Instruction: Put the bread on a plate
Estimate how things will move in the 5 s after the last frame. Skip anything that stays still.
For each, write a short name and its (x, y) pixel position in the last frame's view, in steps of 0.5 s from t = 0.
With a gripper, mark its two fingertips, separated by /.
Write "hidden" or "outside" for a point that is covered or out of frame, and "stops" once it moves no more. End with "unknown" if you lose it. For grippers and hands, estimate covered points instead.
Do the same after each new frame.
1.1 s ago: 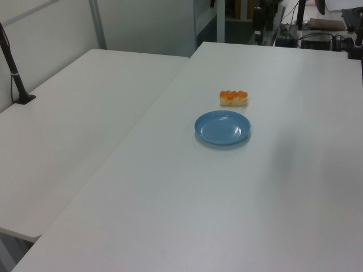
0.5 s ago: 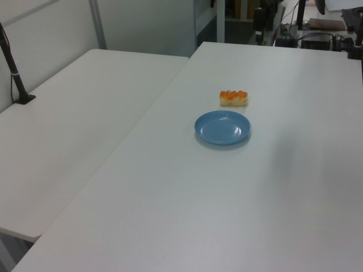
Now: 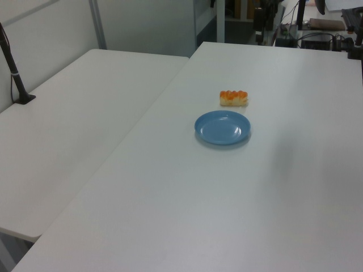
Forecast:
bread roll: (234, 99) (234, 99) (234, 99) (234, 99) (234, 99) (234, 99) (230, 94) (224, 98) (221, 123) (222, 127) (222, 127)
gripper: (269, 30)/(260, 41) (271, 28)/(262, 39) (261, 38)/(251, 48) (249, 64)/(241, 76) (241, 83)/(236, 95) (238, 93)/(233, 104) (233, 94)/(229, 101) (226, 99)/(222, 106) (223, 122)/(219, 131) (224, 98)/(216, 111) (259, 45)/(251, 57)

